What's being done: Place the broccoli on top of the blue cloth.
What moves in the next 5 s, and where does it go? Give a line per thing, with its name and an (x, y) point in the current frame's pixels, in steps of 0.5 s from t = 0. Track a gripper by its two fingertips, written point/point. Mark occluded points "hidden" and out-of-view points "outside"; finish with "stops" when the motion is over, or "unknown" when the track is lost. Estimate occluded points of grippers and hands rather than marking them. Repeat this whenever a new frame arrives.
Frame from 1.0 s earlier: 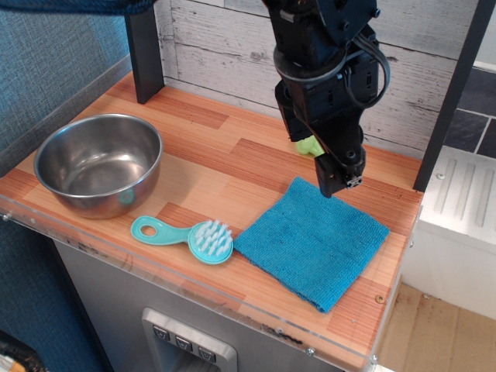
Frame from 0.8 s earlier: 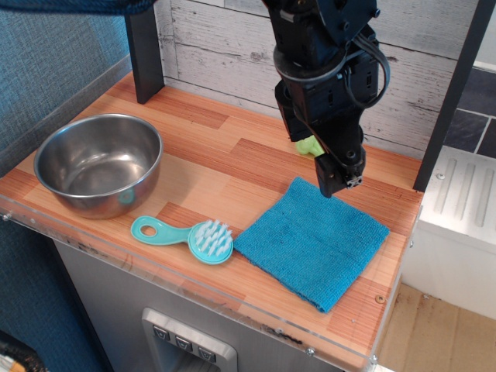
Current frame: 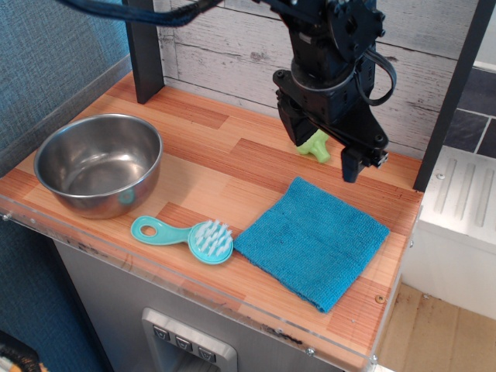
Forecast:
green toy broccoli: (313, 143) (313, 143) (313, 143) (312, 143) (312, 141) (313, 134) (319, 123) (327, 157) (322, 207) (316, 225) (307, 247)
black robot gripper: (299, 144)/(350, 181) (293, 130)/(348, 153) (277, 133)/(329, 150) (285, 142)/(332, 158) (291, 148)/(331, 162) (293, 140)/(333, 155) (298, 129)/(341, 146) (304, 160)/(351, 184) (299, 205)/(346, 237) (291, 221)/(338, 257) (280, 237)/(331, 276)

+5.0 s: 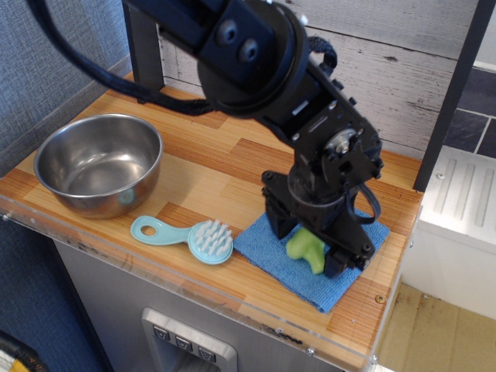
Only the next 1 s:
black robot gripper: (280, 237)/(331, 276) (284, 217)/(339, 257) (301, 181)/(361, 222)

